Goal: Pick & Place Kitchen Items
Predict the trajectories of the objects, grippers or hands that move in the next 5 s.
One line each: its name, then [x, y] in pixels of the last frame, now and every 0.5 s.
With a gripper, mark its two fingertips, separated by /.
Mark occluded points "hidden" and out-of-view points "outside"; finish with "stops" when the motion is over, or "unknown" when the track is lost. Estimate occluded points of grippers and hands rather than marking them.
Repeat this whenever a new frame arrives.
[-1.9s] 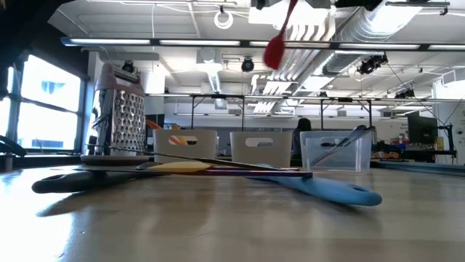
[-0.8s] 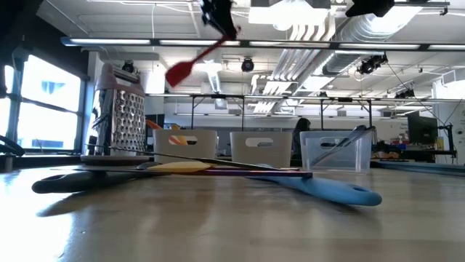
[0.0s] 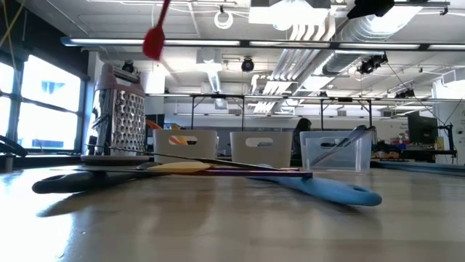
red silicone spatula: [158, 28] [190, 68] [190, 99] [188, 110] [186, 116] [184, 122] [183, 124] [183, 128] [192, 143] stops
robot's left gripper: outside [203, 29]/[203, 28] [209, 64]/[209, 63] [205, 94]/[205, 93] [206, 98]/[206, 97] [205, 99]/[206, 97] [205, 100]/[206, 99] [199, 107]/[201, 106] [194, 112]/[199, 109] [199, 104]/[204, 100] [211, 57]/[215, 48]
robot's right gripper: [353, 6]/[347, 17] outside/[344, 12] outside/[348, 11] outside/[345, 9] outside/[335, 12] outside/[335, 11] outside/[335, 12] outside/[335, 14] outside/[335, 14] outside/[335, 14] [346, 7]/[337, 22]

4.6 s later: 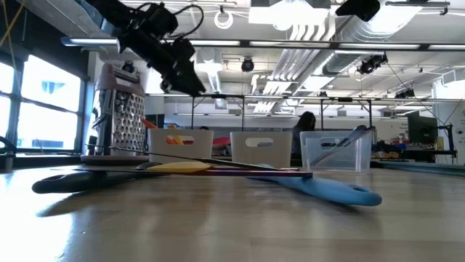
robot's left gripper: [202, 95]/[207, 91] [211, 49]/[215, 39] [195, 3]/outside outside outside outside outside outside outside outside outside
robot's right gripper: outside/[335, 14] [350, 8]/[339, 24] outside/[345, 11] outside/[277, 17] [237, 19]/[228, 40] [229, 52]/[221, 66] [227, 111]/[221, 118] [226, 144]/[220, 146] [226, 153]/[219, 153] [228, 165]/[221, 164] [232, 169]/[223, 166]

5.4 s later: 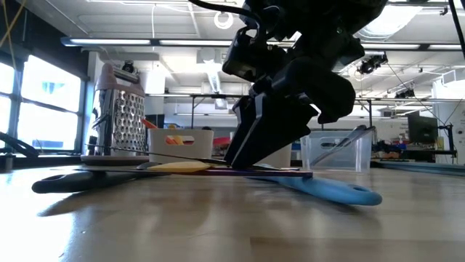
iridescent metal table knife: [198, 159] [198, 159] [198, 159] [198, 159] [198, 159] [198, 159] [198, 159] [198, 159] [200, 159] [201, 159] [199, 82]
robot's right gripper: [232, 169]/[223, 166] [231, 169]/[223, 166] [233, 171]/[225, 168] [234, 172]/[225, 168] [237, 174]/[228, 170] [237, 174]/[228, 170] [231, 192]/[223, 186] [228, 191]/[223, 187] [227, 191]/[226, 190] [224, 185]/[224, 184] [216, 106]/[216, 107]

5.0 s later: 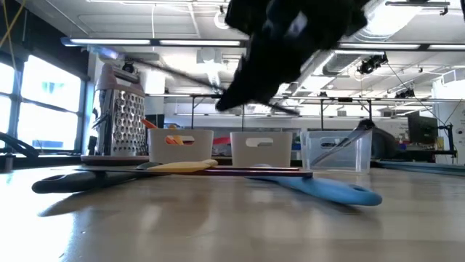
iridescent metal table knife: [199, 82] hidden hidden hidden [353, 84] [345, 114] [333, 137] [331, 143] [337, 147] stops
robot's right gripper: [216, 106]/[216, 107] outside [362, 21]/[363, 23] [405, 50]/[407, 51] [381, 71]/[383, 72] [371, 103]/[373, 104] [355, 123]/[357, 124] [347, 128]/[348, 128] [339, 129]/[345, 129] [336, 105]/[342, 107] [331, 30]/[334, 38]

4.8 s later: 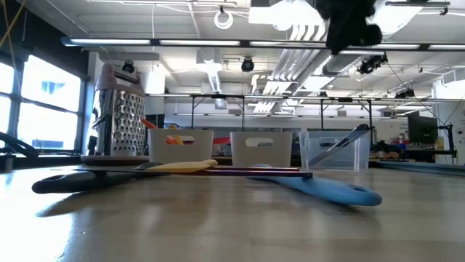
robot's left gripper: outside outside [156, 44]/[183, 27] [214, 74]/[234, 63] [217, 88]/[236, 79] [222, 90]/[238, 79] [227, 90]/[253, 71] [225, 93]/[258, 70] [223, 93]/[257, 70] [240, 82]/[278, 54] [312, 34]/outside
robot's right gripper: [327, 50]/[332, 57] [344, 22]/[345, 31] [361, 16]/[357, 24] [386, 33]/[377, 37] [379, 29]/[369, 33] [368, 33]/[361, 37] [356, 36]/[350, 40] [347, 30]/[342, 35] [343, 27]/[339, 33] [355, 28]/[347, 33] [387, 28]/[375, 35]

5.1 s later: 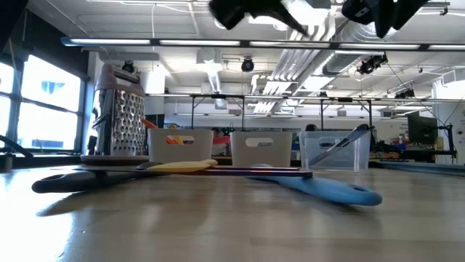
yellow silicone spatula: [182, 167] [182, 167] [182, 167] [182, 167] [182, 167] [182, 167] [182, 167] [182, 167] [182, 167] [185, 167] [192, 167]
robot's left gripper: [311, 34]/outside [235, 43]/[283, 26] [200, 64]/[251, 56] [190, 76]/[240, 71] [196, 89]/[243, 88] [186, 126]/[234, 131] [174, 134]/[219, 143] [181, 135]/[226, 143] [171, 164]/[219, 174] [187, 168]/[233, 175] [202, 169]/[219, 171]
robot's right gripper: [395, 29]/[381, 36] outside outside outside stops

